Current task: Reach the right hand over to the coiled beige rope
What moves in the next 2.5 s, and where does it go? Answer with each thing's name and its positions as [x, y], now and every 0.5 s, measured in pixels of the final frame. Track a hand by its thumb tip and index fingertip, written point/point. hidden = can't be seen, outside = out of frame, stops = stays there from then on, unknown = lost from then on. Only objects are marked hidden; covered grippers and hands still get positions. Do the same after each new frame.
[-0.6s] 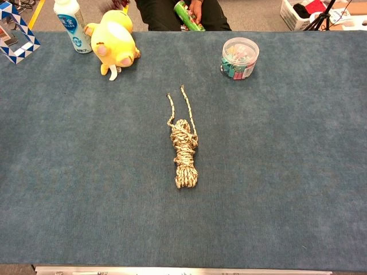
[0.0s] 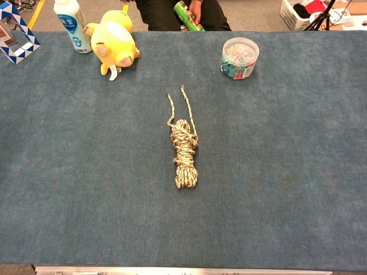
right robot hand: outside [354, 109]/[357, 38] [315, 92]/[263, 65] [267, 113]/[205, 92] [254, 114]/[190, 90] [255, 106]/[191, 76]

